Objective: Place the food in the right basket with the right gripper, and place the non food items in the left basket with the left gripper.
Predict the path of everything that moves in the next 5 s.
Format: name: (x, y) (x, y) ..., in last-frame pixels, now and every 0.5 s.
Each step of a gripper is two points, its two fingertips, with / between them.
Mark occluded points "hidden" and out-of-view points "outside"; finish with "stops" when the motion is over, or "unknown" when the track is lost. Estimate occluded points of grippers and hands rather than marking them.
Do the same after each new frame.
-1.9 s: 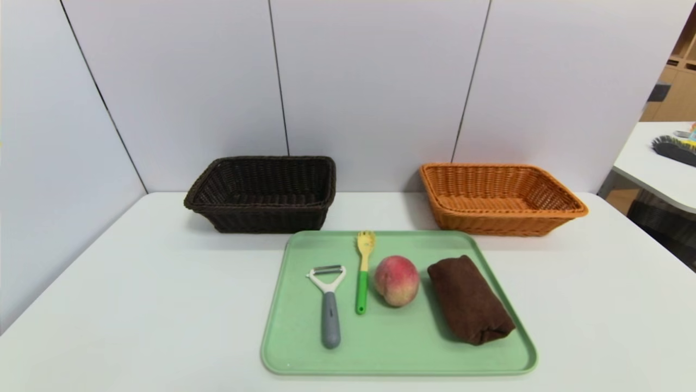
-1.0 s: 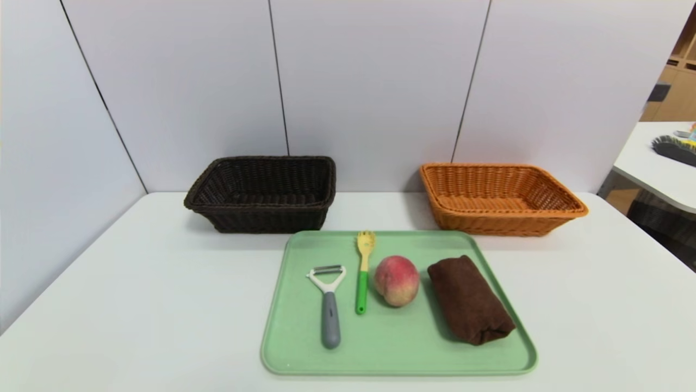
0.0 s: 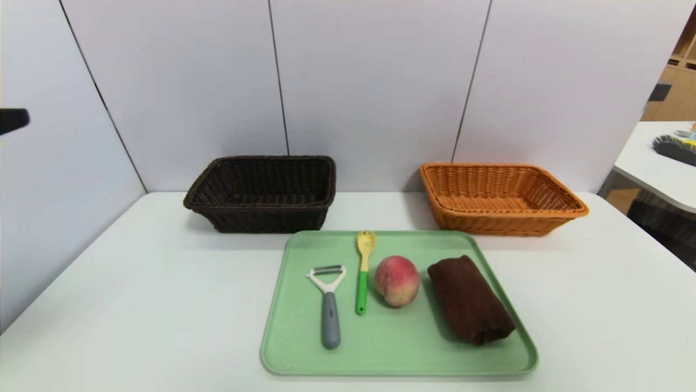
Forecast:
rolled brown towel: (470, 299) (470, 299) (470, 299) (470, 299) (470, 299) (470, 299) (470, 299) (470, 299) (471, 298) (463, 265) (427, 175)
robot's left gripper: outside/(33, 117) (101, 139)/(170, 143) (189, 184)/(253, 188) (218, 212)/(279, 216) (211, 216)/(274, 220) (208, 214)/(271, 218) (206, 212)/(270, 215) (206, 212)/(270, 215) (206, 211)/(270, 214) (208, 213)/(272, 215) (210, 225)/(274, 228)
robot's right gripper: outside (557, 128)/(621, 133) (503, 230)/(569, 229) (454, 270)/(520, 270) (452, 289)/(517, 283) (442, 297)/(501, 288) (442, 301)/(499, 292) (435, 302)/(488, 295) (449, 297)/(471, 294) (450, 273)/(467, 272) (409, 163)/(426, 164)

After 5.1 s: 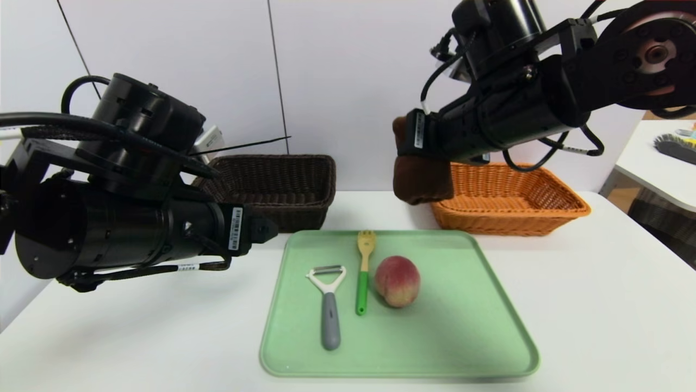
rolled brown towel: (421, 161) (371, 104) (337, 125) (307, 151) (310, 156) (313, 157) (292, 180) (286, 188) stops
robot's left gripper: (209, 226)/(273, 229) (191, 243)/(257, 247) (177, 254)/(244, 258) (178, 252)/(245, 256) (178, 252)/(245, 256) (178, 251)/(246, 255) (173, 248)/(242, 251) (158, 240)/(229, 250) (182, 215)/(251, 225) (186, 208)/(256, 216) (190, 222)/(258, 233)
robot's right gripper: (405, 153)/(423, 155) (362, 92)/(378, 97) (309, 102)/(323, 104) (298, 139)/(311, 140) (293, 142)/(318, 143) (288, 134)/(324, 136) (285, 132)/(325, 135) (295, 112)/(340, 114) (357, 78)/(414, 80) (473, 108)/(545, 102) (531, 225)/(605, 205)

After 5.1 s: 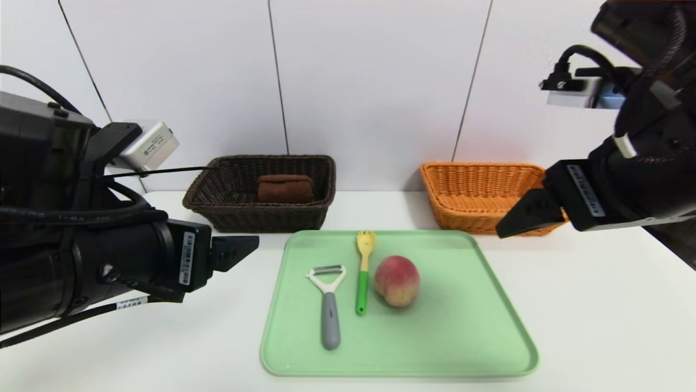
peach: (397, 281) (397, 281) (397, 281) (397, 281) (397, 281) (397, 281) (397, 280) (398, 276) (400, 252) (450, 165) (487, 143)
robot's left gripper: (187, 227)/(254, 239) (166, 240)/(236, 253) (164, 239)/(235, 249) (166, 240)/(237, 250) (166, 240)/(236, 250) (165, 240)/(236, 250) (165, 240)/(236, 250) (165, 240)/(236, 250) (164, 243)/(235, 253) stops
robot's right gripper: (507, 234)/(583, 224) (425, 237)/(494, 239) (388, 248)/(447, 253) (380, 265)/(437, 268) (376, 271)/(433, 276) (374, 273)/(430, 279) (374, 276)/(429, 281) (380, 277)/(415, 280) (377, 250)/(412, 256) (429, 145)/(461, 160) (484, 125)/(511, 143)

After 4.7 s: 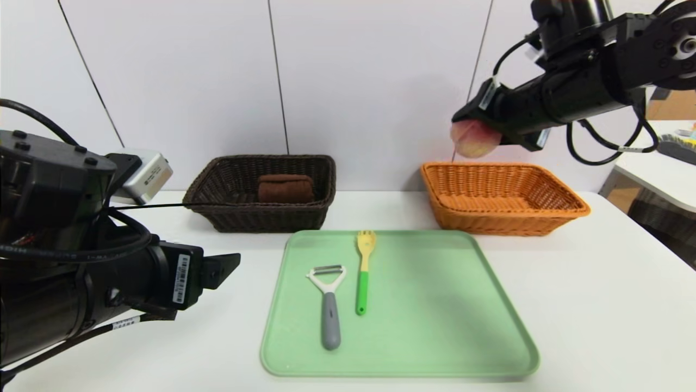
peach: (476, 135) (493, 147) (485, 167) (476, 187) (474, 192) stops
robot's left gripper: (165, 246)/(236, 256) (168, 247)/(238, 257) (171, 248)/(240, 258) (178, 246)/(247, 256) (181, 246)/(249, 256) (182, 247)/(250, 258) (182, 247)/(250, 257) (182, 246)/(250, 257) (180, 245)/(249, 255) (176, 245)/(245, 255) (179, 253)/(247, 266)
robot's right gripper: (458, 123)/(488, 141) (482, 134)/(508, 152) (467, 165)/(490, 180) (466, 179)/(488, 194) (467, 183)/(489, 198) (464, 180)/(493, 201) (465, 152)/(499, 176) (484, 121)/(537, 136) (540, 171)/(601, 163) (563, 216)/(625, 202) (646, 290)/outside

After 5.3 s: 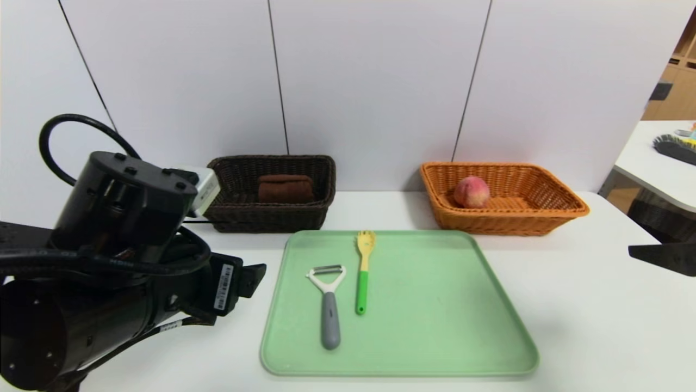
robot's left gripper: (199, 249)/(267, 263) (258, 252)/(325, 263) (298, 272)/(362, 279) (303, 287)/(363, 286) (293, 288)/(350, 288) (294, 290)/(350, 290) (294, 292)/(350, 290) stops

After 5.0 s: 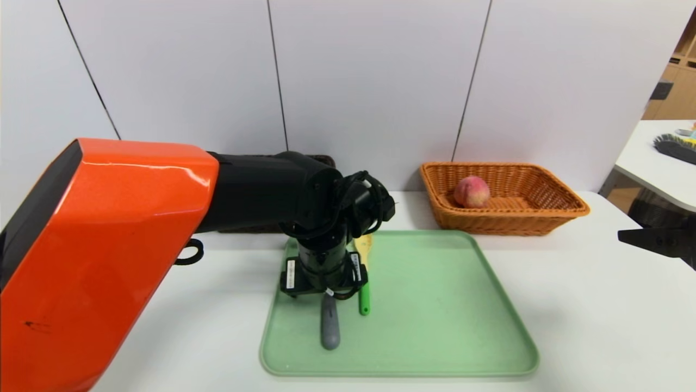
grey-handled peeler: (328, 303) (328, 303) (321, 298) (315, 294) (326, 283) (314, 214) (287, 157) (270, 165) (253, 173) (243, 180) (242, 186)
robot's left gripper: (299, 294)/(354, 288) (306, 292)/(348, 287) (318, 286)/(324, 285) (314, 284)/(320, 283) (334, 275)/(342, 275) (317, 176)/(324, 176) (275, 127)/(280, 127) (250, 142)/(254, 141) (240, 158)/(244, 157) (241, 165)/(247, 164) (230, 171)/(258, 165)

